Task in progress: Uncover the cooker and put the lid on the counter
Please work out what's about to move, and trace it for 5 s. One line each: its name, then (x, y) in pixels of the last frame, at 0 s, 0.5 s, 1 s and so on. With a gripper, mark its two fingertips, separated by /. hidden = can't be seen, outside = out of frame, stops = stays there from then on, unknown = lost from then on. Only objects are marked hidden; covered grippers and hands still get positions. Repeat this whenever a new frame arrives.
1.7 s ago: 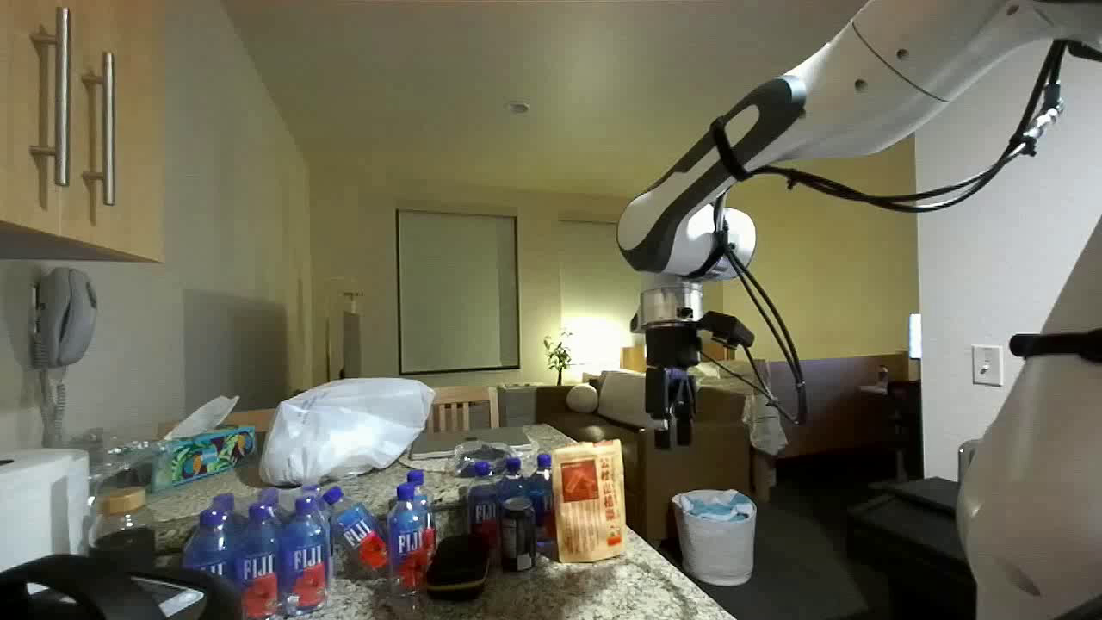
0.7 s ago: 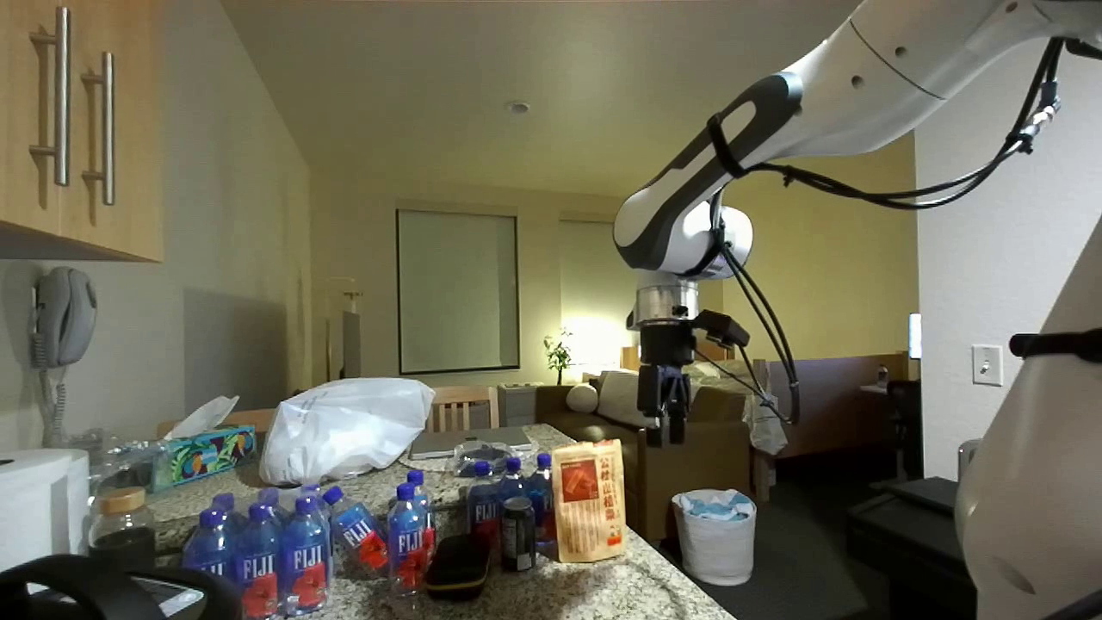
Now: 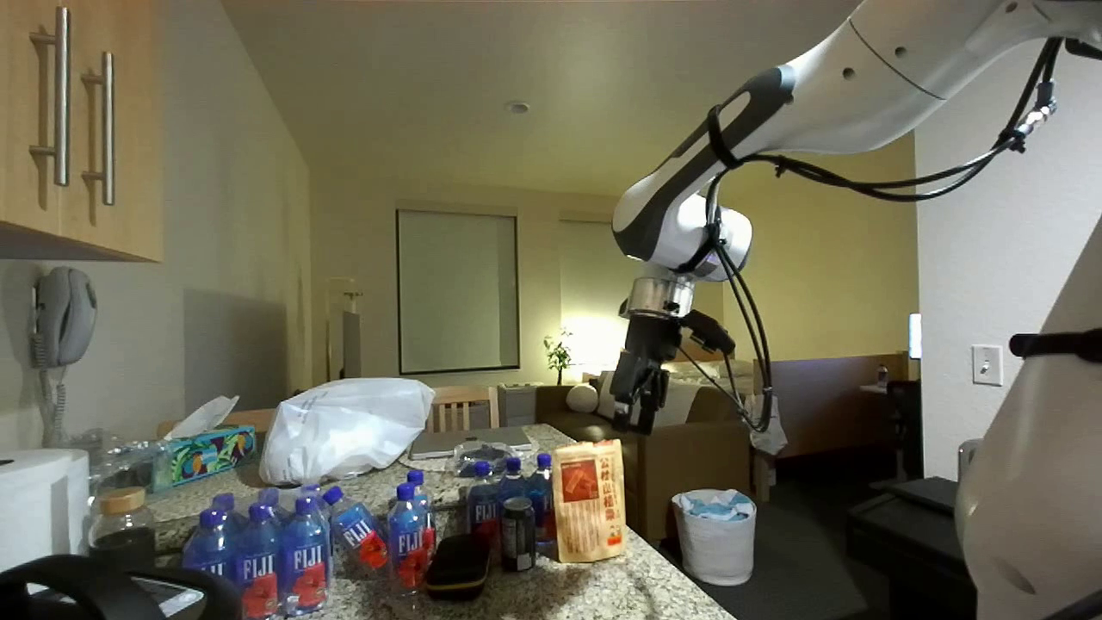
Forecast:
gripper: (643, 437)/(621, 434) (643, 436)/(625, 436) (629, 438)/(609, 436) (572, 438)/(549, 432) (486, 433)/(460, 426) (458, 435)/(431, 430) (431, 425)/(402, 417) (294, 430)/(242, 409) (182, 520)/(105, 507) (127, 572)/(39, 559) (76, 569)/outside

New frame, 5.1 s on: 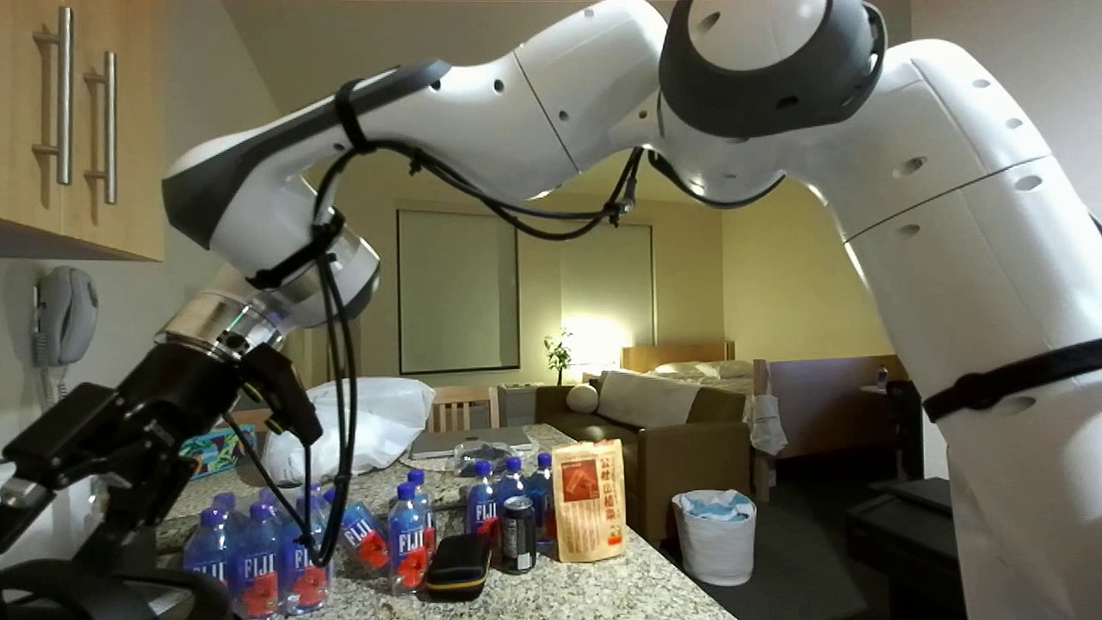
black cooker lid: (88, 615) (89, 615) (90, 615) (90, 615) (90, 615) (103, 588) (117, 562) (131, 536) (196, 518) (316, 496) (381, 501)
gripper: (74, 577)/outside outside outside outside outside outside (19, 571)/(15, 569) (91, 504)/(88, 502) (200, 460)/(199, 458) (310, 451)/(308, 449) (372, 458)/(371, 456)

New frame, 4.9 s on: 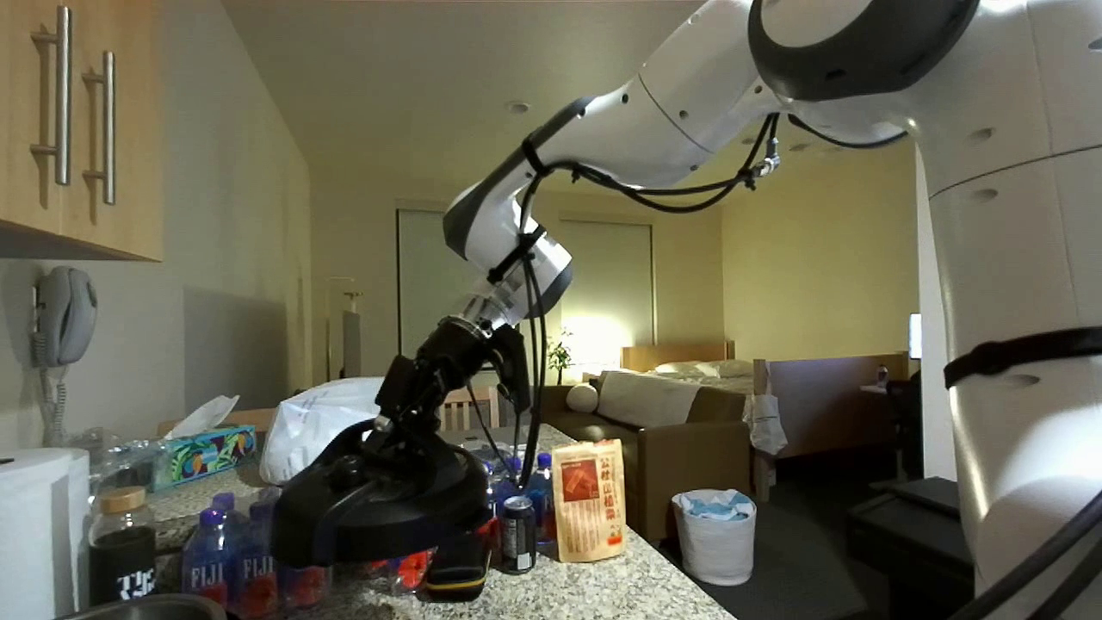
black cooker lid: (381, 499) (386, 508) (432, 525) (477, 534) (502, 551) (523, 571) (544, 591) (555, 600) stops
gripper: (369, 457)/(368, 455) (373, 460)/(372, 458) (412, 490)/(411, 488) (465, 499)/(464, 497) (495, 509)/(493, 508) (513, 533)/(511, 532) (527, 562)/(525, 561) (537, 576)/(536, 575) stops

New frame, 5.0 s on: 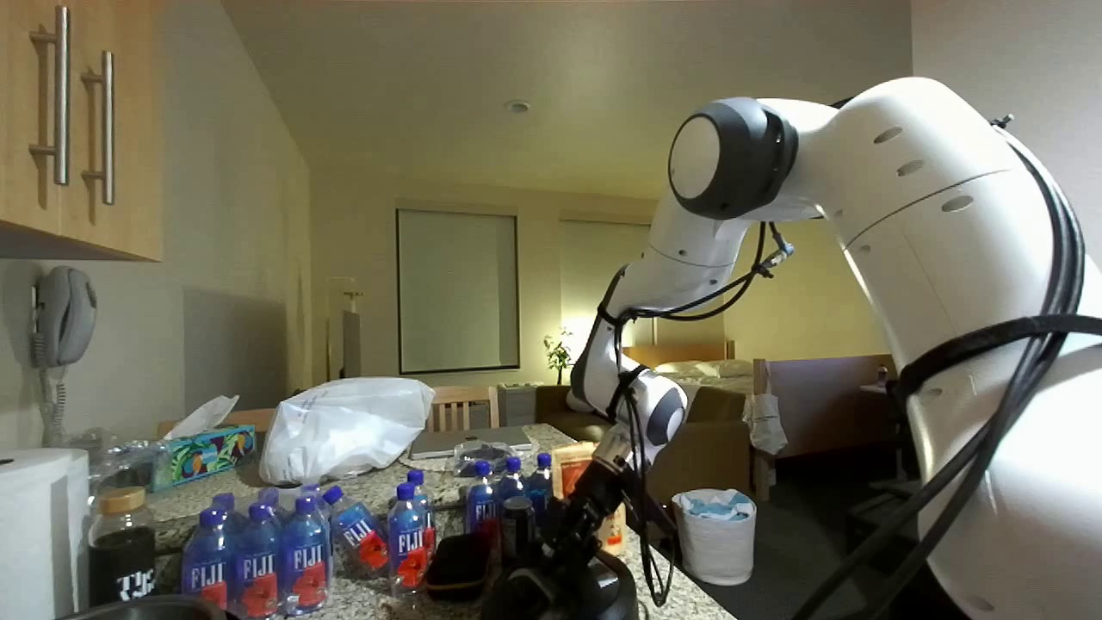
black cooker lid: (560, 603) (562, 608) (557, 595) (546, 568) (552, 580) (557, 597) (558, 605) (558, 606) (559, 606) (564, 604) (569, 602)
gripper: (541, 578)/(540, 577) (543, 587)/(542, 586) (540, 580)/(538, 579) (527, 531)/(525, 529) (531, 553)/(530, 551) (531, 558)/(529, 557) (540, 587)/(539, 586) (539, 585)/(534, 580) (545, 587)/(521, 565) (573, 576)/(533, 545) (593, 565)/(550, 539)

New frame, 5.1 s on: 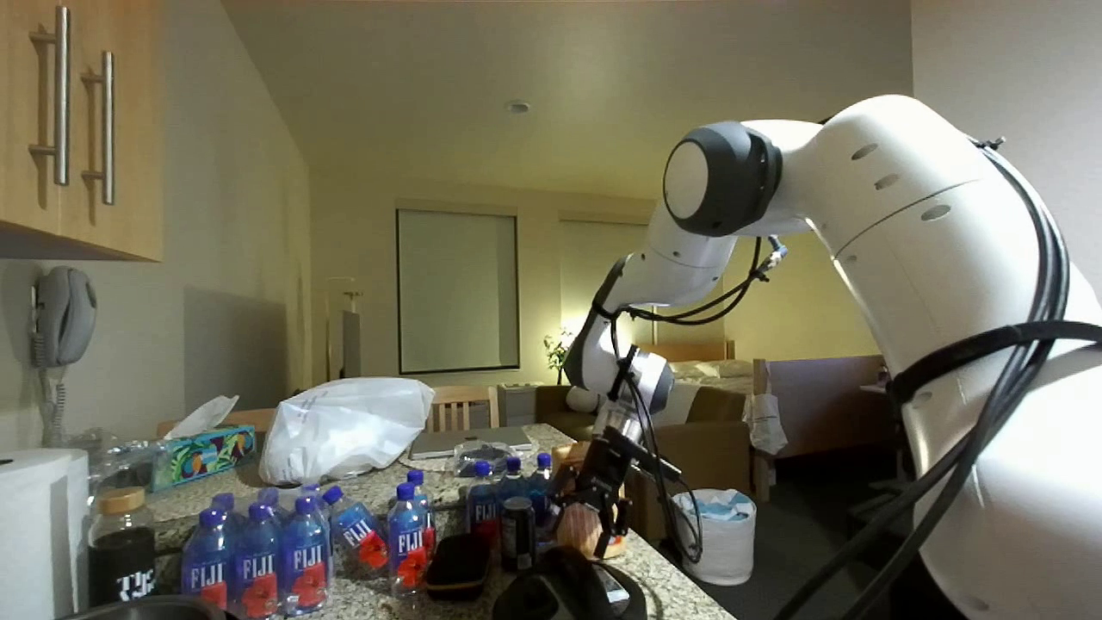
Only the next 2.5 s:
gripper: (597, 559)/(553, 537) (594, 516)/(549, 502) (570, 492)/(516, 495) (564, 489)/(501, 510) stops

